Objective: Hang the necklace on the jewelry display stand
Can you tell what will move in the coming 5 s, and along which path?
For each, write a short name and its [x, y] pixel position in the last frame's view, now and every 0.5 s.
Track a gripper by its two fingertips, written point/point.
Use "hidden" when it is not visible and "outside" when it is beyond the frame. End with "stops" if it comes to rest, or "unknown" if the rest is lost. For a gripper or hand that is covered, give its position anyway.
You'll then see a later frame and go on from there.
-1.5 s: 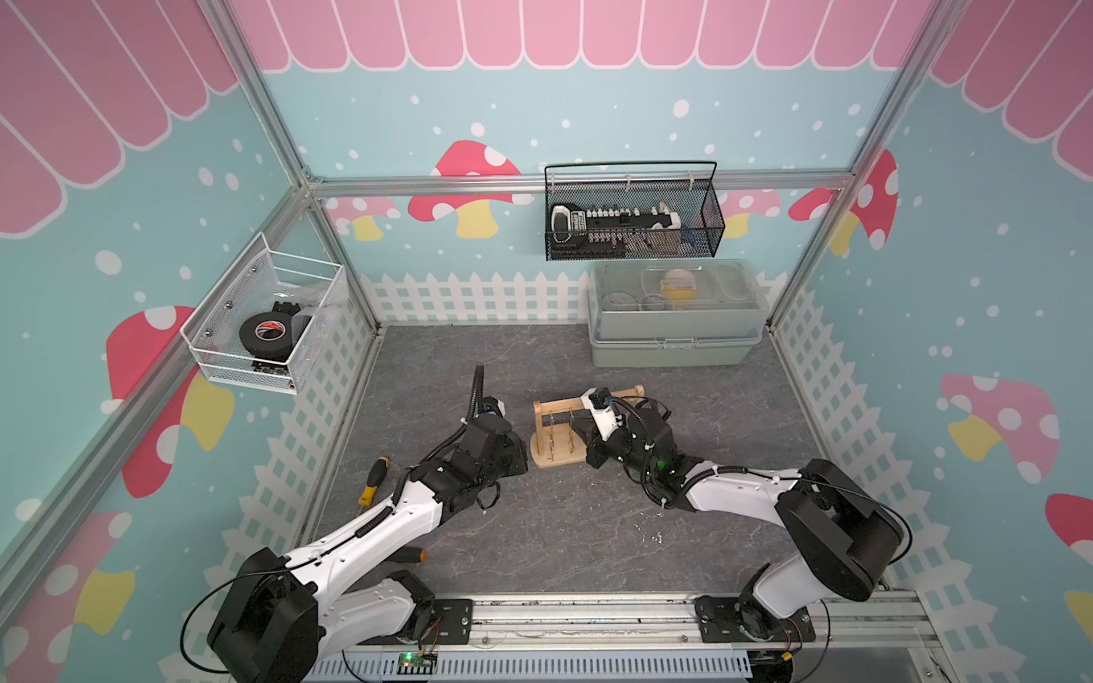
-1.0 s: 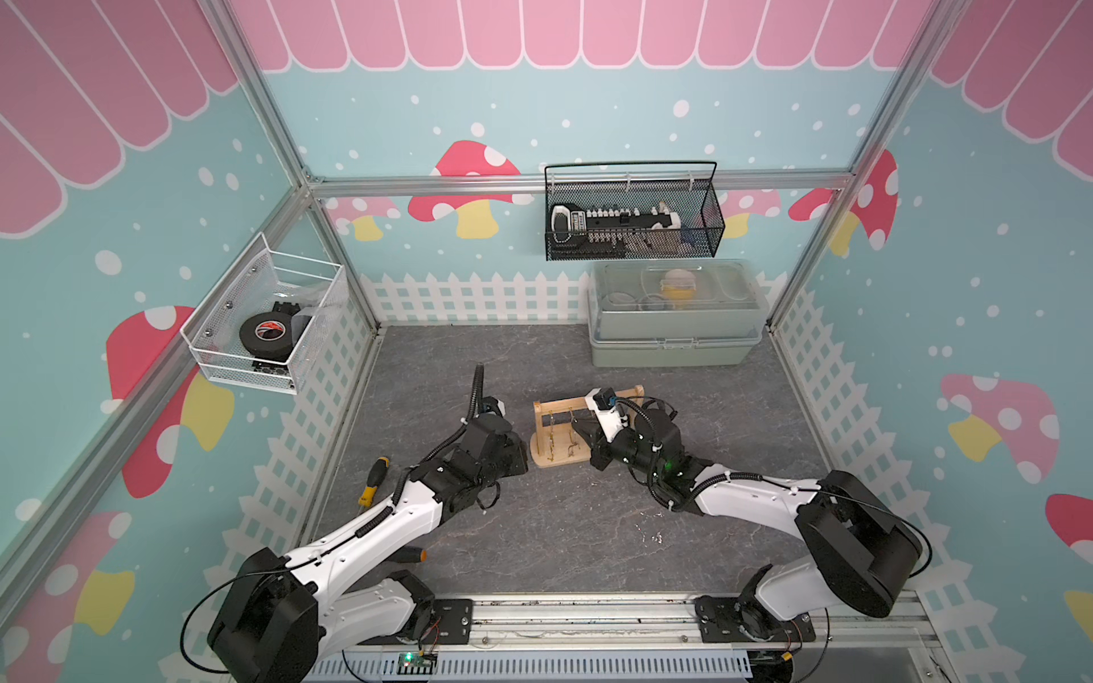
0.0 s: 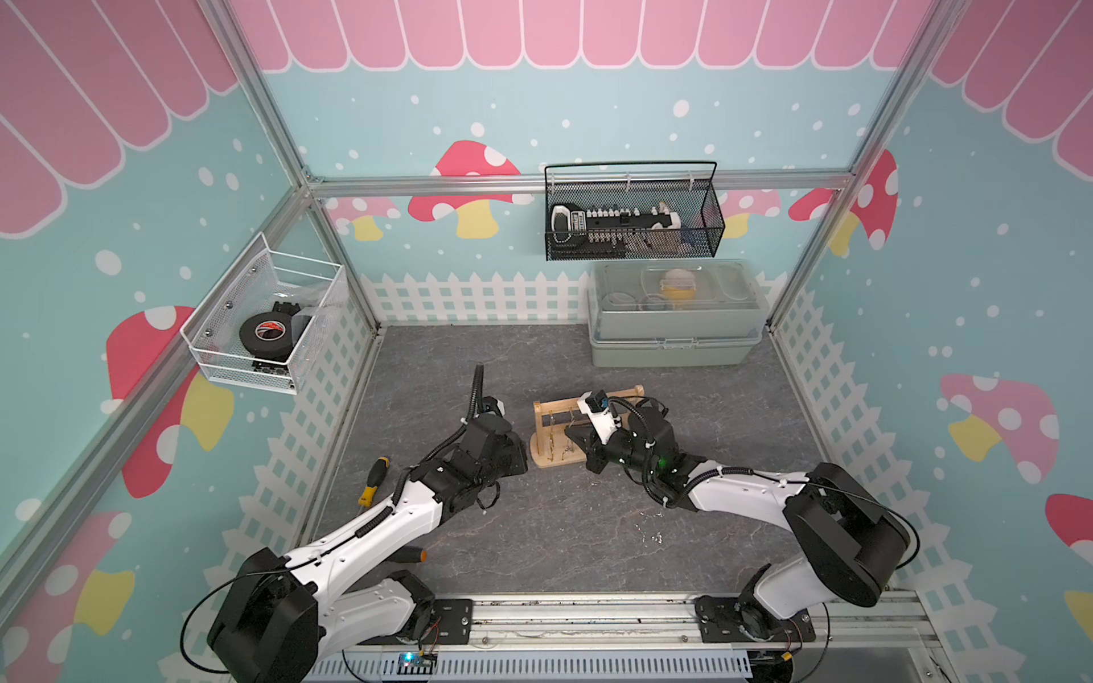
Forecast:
robot's left gripper: [515, 447]/[525, 445] [515, 447]/[525, 445] [515, 447]/[525, 445] [515, 447]/[525, 445] [515, 447]/[525, 445] [515, 448]/[526, 446] [522, 450]/[533, 449] [521, 450]/[533, 448] [544, 473]/[557, 475] [603, 500]/[616, 506] [639, 520]/[651, 527]
robot's right gripper: [566, 431]/[566, 431] [566, 431]/[566, 431] [575, 431]/[575, 431] [580, 434]/[580, 434] [579, 435]/[581, 433] [581, 432]/[590, 426] [590, 436]/[601, 429] [598, 445]/[612, 436] [634, 458]/[650, 456] [659, 473]/[673, 474] [686, 472]/[700, 476]

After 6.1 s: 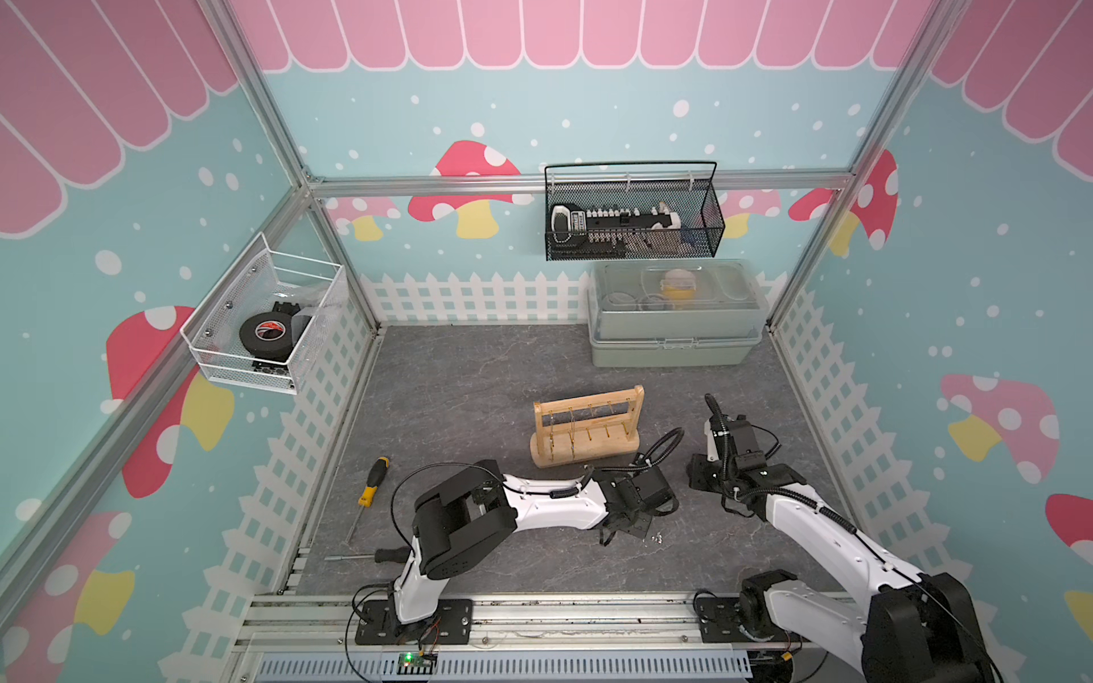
robot's left gripper: [629, 513]/[634, 515] [606, 509]/[610, 511] [592, 491]/[604, 495] [552, 462]/[564, 463] [540, 462]/[552, 462] stops
robot's right gripper: [687, 468]/[701, 472] [673, 472]/[688, 474] [646, 499]/[659, 498] [646, 515]/[654, 514] [647, 515]/[652, 514] [647, 516]/[652, 516] [651, 519]/[651, 519] [648, 497]/[648, 497] [649, 519]/[658, 517] stops

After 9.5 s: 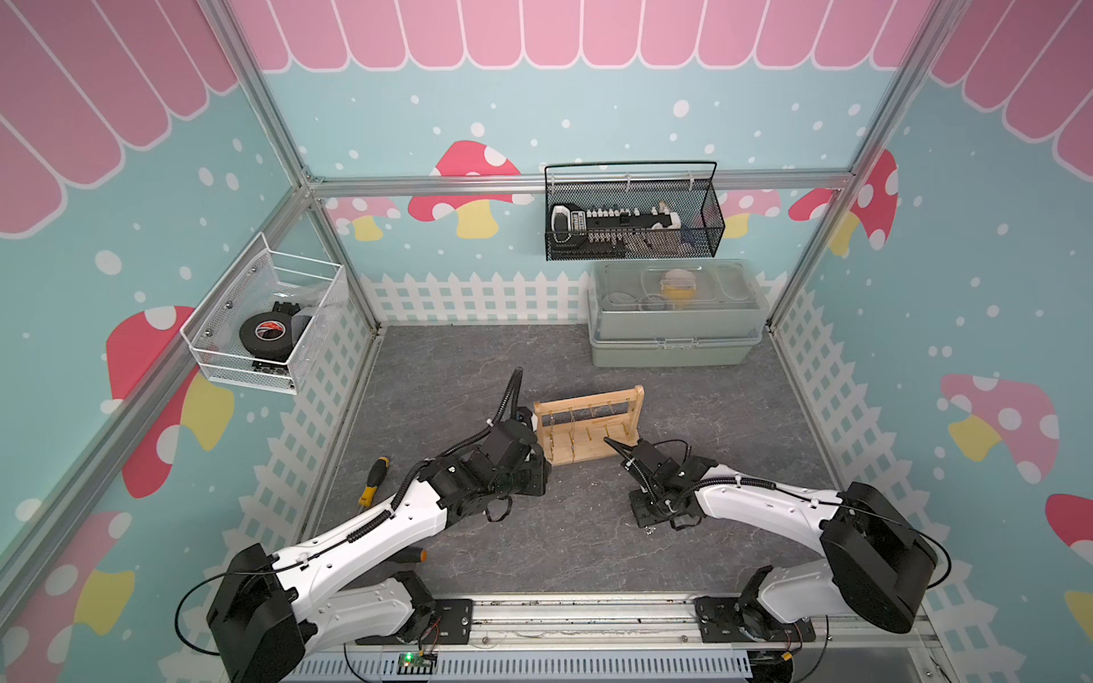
robot's left gripper: [537, 467]/[550, 468] [537, 467]/[550, 468] [537, 467]/[550, 468] [536, 468]/[549, 469] [540, 470]/[552, 471] [548, 475]/[560, 477] [544, 471]/[556, 473] [570, 496]/[582, 500] [576, 492]/[588, 495] [562, 476]/[574, 479] [556, 477]/[568, 480]

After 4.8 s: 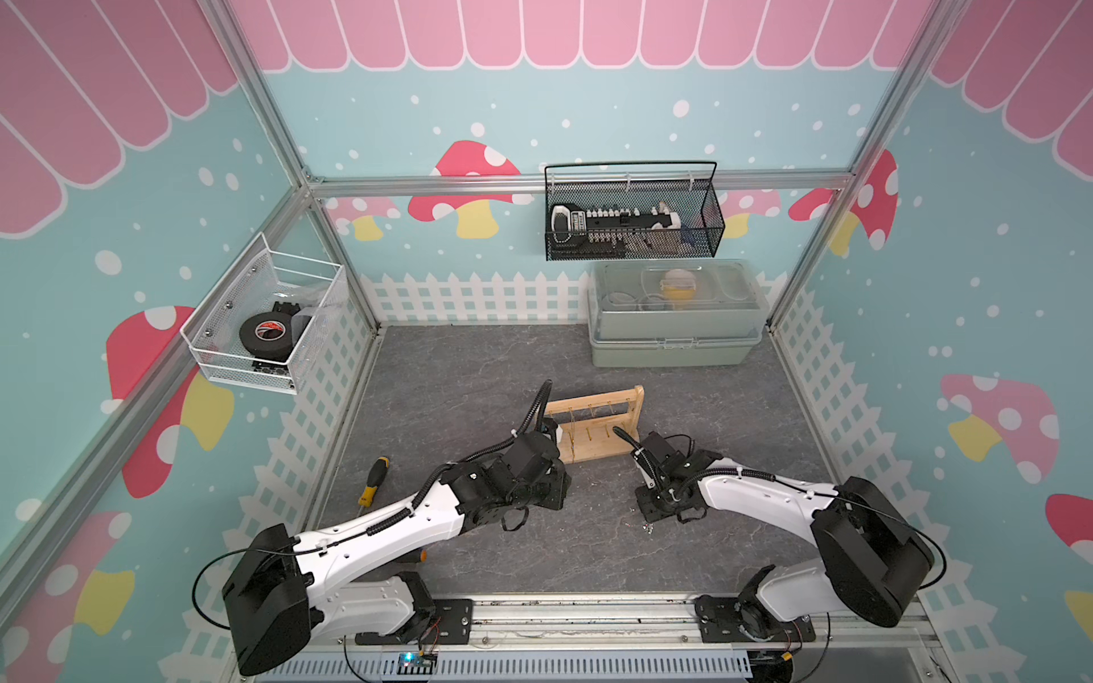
robot's left gripper: [558, 478]/[570, 481] [556, 477]/[568, 480] [558, 480]/[570, 482] [566, 489]/[578, 492] [560, 484]/[573, 487] [561, 485]/[573, 488] [583, 502]/[595, 505] [581, 499]/[593, 502] [575, 494]/[588, 497] [568, 485]/[581, 488] [566, 485]/[579, 488]

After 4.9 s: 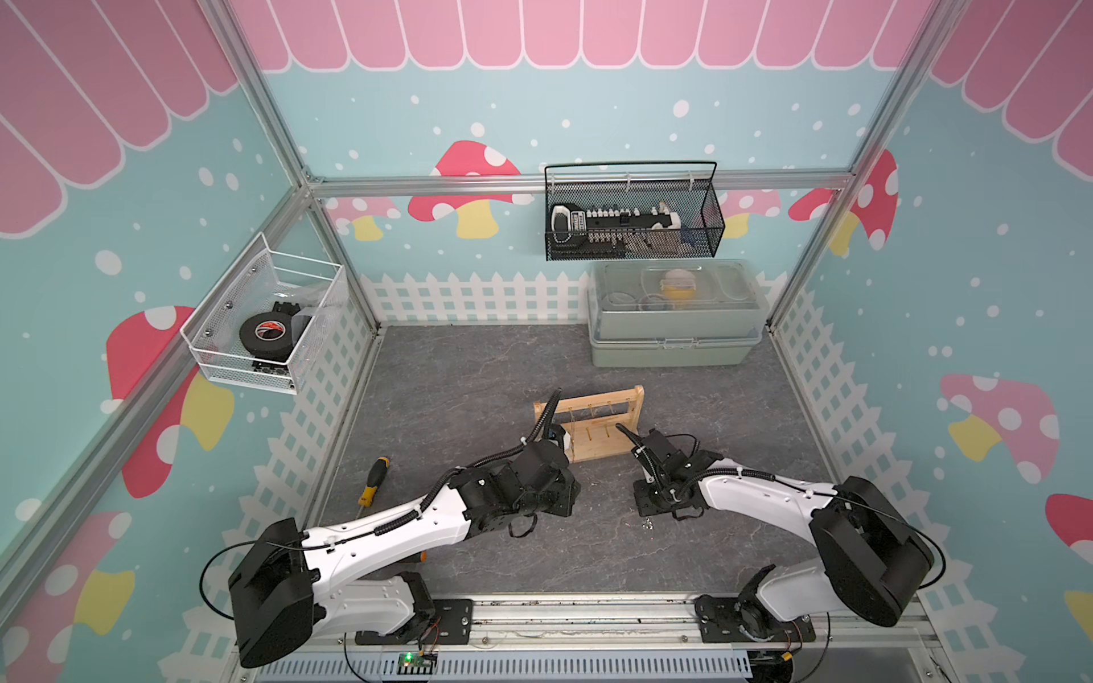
thin silver necklace: [649, 526] [649, 526] [649, 526] hidden hidden hidden hidden hidden hidden [640, 499] [640, 499]
robot's left gripper: [567, 486]/[579, 488] [569, 488]/[581, 491] [605, 521]/[617, 526] [587, 491]/[599, 494] [566, 487]/[578, 489] [561, 485]/[574, 488] [572, 489]/[584, 491] [590, 489]/[604, 491] [594, 484]/[611, 489] [597, 473]/[619, 492] [612, 474]/[633, 495]
robot's right gripper: [645, 502]/[645, 502] [651, 502]/[651, 502] [655, 503]/[665, 503] [645, 529]/[657, 528] [644, 528]/[649, 527] [645, 527]/[649, 526] [643, 514]/[647, 514] [640, 498]/[645, 498] [637, 478]/[642, 477] [633, 466]/[638, 465] [629, 465]/[634, 464]

